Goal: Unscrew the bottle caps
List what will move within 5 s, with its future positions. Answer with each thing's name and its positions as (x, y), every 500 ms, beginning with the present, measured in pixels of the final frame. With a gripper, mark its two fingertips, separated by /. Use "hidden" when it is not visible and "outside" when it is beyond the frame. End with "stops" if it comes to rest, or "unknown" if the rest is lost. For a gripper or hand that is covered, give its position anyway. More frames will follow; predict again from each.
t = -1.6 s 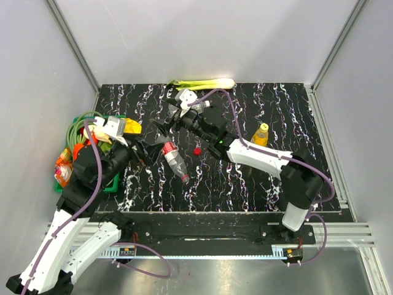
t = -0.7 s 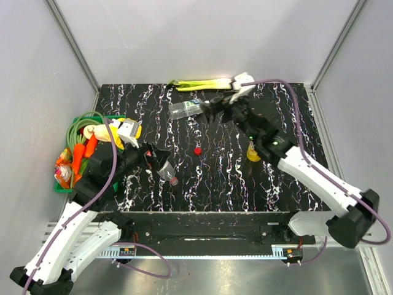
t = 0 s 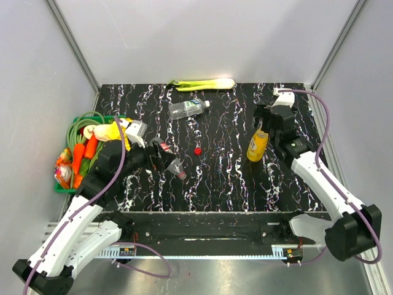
orange juice bottle with yellow cap: (258, 143) (257, 143) (255, 142) (245, 138) (215, 136) (194, 146) (194, 146) (194, 146) (194, 147) (193, 143) (192, 139)
robot's left gripper: (158, 149)/(175, 154) (160, 149)/(177, 154) (162, 150)/(178, 155) (164, 150)/(180, 156) (168, 150)/(183, 158) (182, 151)/(192, 162) (190, 157)/(194, 165) (191, 159)/(195, 165) (190, 164)/(194, 170) (180, 163)/(188, 169) (177, 157)/(188, 165)
robot's right gripper: (257, 116)/(279, 118) (252, 126)/(272, 128) (254, 131)/(265, 132) (244, 121)/(254, 121) (214, 119)/(221, 117) (190, 130)/(194, 128) (189, 128)/(192, 126) (189, 126)/(194, 123) (193, 117)/(199, 114) (199, 112)/(208, 110) (198, 110)/(206, 110)

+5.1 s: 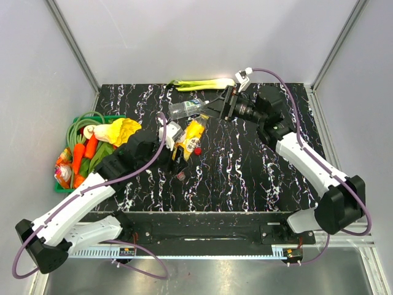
orange juice bottle with yellow cap: (192, 138) (194, 138) (195, 138) (196, 137) (198, 138) (198, 142) (199, 146) (198, 149) (193, 143) (188, 137) (186, 131)
robot's left gripper: (177, 155)/(187, 163) (178, 156)/(189, 164) (180, 155)/(190, 163) (181, 155)/(192, 162) (183, 158)/(194, 164) (187, 162)/(196, 168) (194, 165)/(200, 171) (201, 167)/(201, 174) (198, 164)/(201, 172) (185, 163)/(192, 170) (172, 152)/(184, 159)
robot's right gripper: (198, 109)/(206, 111) (198, 109)/(203, 112) (199, 109)/(201, 110) (200, 108)/(202, 109) (200, 111)/(202, 112) (199, 115)/(201, 116) (198, 114)/(199, 114) (201, 112)/(200, 110) (208, 111)/(205, 106) (207, 108)/(209, 105) (203, 105)/(208, 109)

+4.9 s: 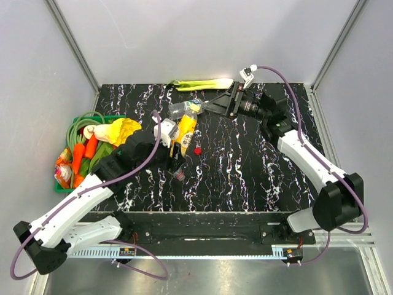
orange juice bottle with yellow cap: (186, 132) (188, 131) (190, 130) (191, 131) (191, 137) (191, 142) (191, 147) (192, 149) (192, 151) (192, 149) (188, 143)
robot's left gripper: (173, 152)/(184, 159) (171, 151)/(184, 157) (172, 151)/(185, 158) (172, 152)/(186, 158) (176, 156)/(189, 162) (181, 160)/(192, 166) (189, 163)/(195, 168) (196, 167)/(197, 173) (197, 172)/(195, 178) (197, 169)/(196, 177) (190, 159)/(195, 167)
robot's right gripper: (203, 106)/(208, 109) (194, 105)/(200, 109) (195, 104)/(198, 107) (196, 105)/(197, 107) (197, 110)/(199, 111) (197, 113)/(198, 113) (195, 112)/(196, 112) (197, 112)/(197, 111) (200, 112)/(198, 111) (208, 112)/(204, 106) (208, 107)/(210, 104)

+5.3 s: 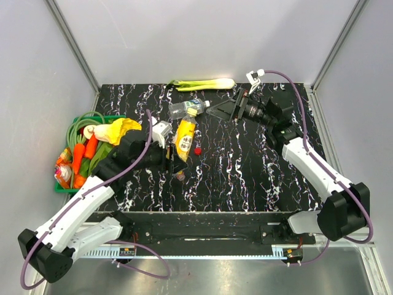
orange juice bottle with yellow cap: (185, 140) (188, 136) (192, 132) (194, 132) (195, 133) (194, 132) (195, 132) (197, 134) (195, 144) (194, 151) (195, 153)
robot's left gripper: (178, 159)/(187, 165) (172, 158)/(184, 165) (171, 154)/(185, 161) (174, 155)/(187, 163) (174, 155)/(187, 162) (174, 155)/(187, 162) (174, 154)/(188, 161) (177, 158)/(190, 164) (183, 164)/(193, 170) (195, 167)/(200, 174) (201, 171)/(199, 179)
robot's right gripper: (207, 110)/(213, 109) (206, 109)/(213, 110) (197, 112)/(205, 114) (195, 111)/(201, 114) (197, 111)/(199, 113) (195, 109)/(199, 111) (197, 109)/(199, 110) (197, 114)/(200, 114) (193, 116)/(195, 117) (194, 115)/(194, 114) (198, 116)/(196, 113)

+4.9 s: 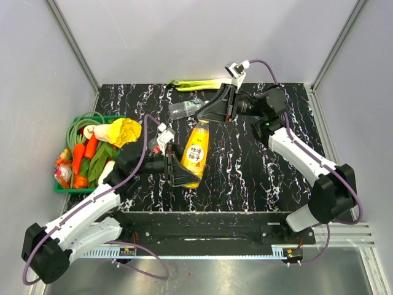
orange juice bottle with yellow cap: (196, 153) (194, 153) (192, 149) (190, 137) (190, 131) (196, 132) (196, 130) (197, 133) (198, 142) (199, 152) (200, 155)
robot's left gripper: (200, 170)/(200, 178) (202, 174)/(198, 181) (202, 170)/(198, 180) (191, 151)/(196, 161) (178, 151)/(191, 159) (177, 151)/(191, 159) (175, 150)/(189, 158) (178, 152)/(192, 160) (190, 160)/(200, 167) (202, 169)/(204, 177) (206, 175)/(202, 181)
robot's right gripper: (196, 115)/(195, 113) (201, 117)/(199, 114) (208, 122)/(198, 110) (207, 116)/(205, 104) (201, 111)/(205, 105) (200, 110)/(203, 106) (200, 107)/(201, 107) (200, 108)/(201, 108) (200, 113)/(201, 112) (202, 117)/(201, 115) (205, 118)/(203, 115)

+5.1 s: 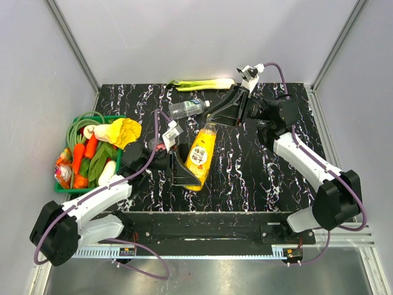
orange juice bottle with yellow cap: (200, 155) (200, 154) (192, 144) (182, 134) (188, 134) (189, 133) (189, 132) (190, 134) (190, 142) (190, 149) (190, 152)
robot's left gripper: (206, 175)/(202, 181) (207, 173)/(202, 182) (195, 158)/(199, 169) (174, 156)/(184, 163) (172, 156)/(185, 164) (171, 154)/(184, 162) (170, 155)/(183, 162) (173, 155)/(186, 163) (182, 162)/(193, 168) (195, 168)/(200, 175) (198, 171)/(200, 180)
robot's right gripper: (205, 118)/(203, 115) (210, 124)/(201, 112) (208, 119)/(202, 109) (204, 113)/(204, 108) (193, 114)/(196, 112) (192, 113)/(195, 113) (192, 113)/(193, 114) (192, 113)/(194, 114) (192, 118)/(194, 118) (193, 119)/(193, 119) (195, 121)/(194, 119)

